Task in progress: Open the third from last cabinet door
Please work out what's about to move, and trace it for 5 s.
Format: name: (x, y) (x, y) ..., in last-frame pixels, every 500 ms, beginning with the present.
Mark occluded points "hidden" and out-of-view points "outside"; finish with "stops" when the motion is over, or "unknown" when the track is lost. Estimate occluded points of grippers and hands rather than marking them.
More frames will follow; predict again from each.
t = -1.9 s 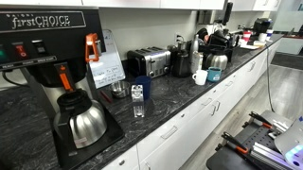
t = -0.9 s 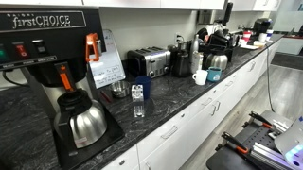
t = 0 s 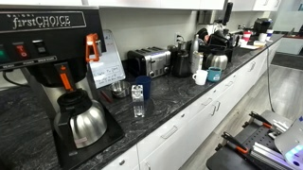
white cabinet door: (125, 3) (128, 3) (130, 3) (133, 3) (137, 3) (141, 3) (145, 2) (149, 2) (153, 2) (157, 2) (160, 2)

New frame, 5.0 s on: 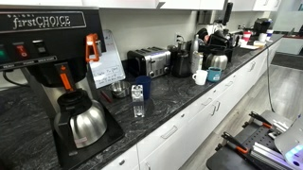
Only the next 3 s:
white cabinet door: (160, 2) (163, 2) (170, 2) (173, 2) stops

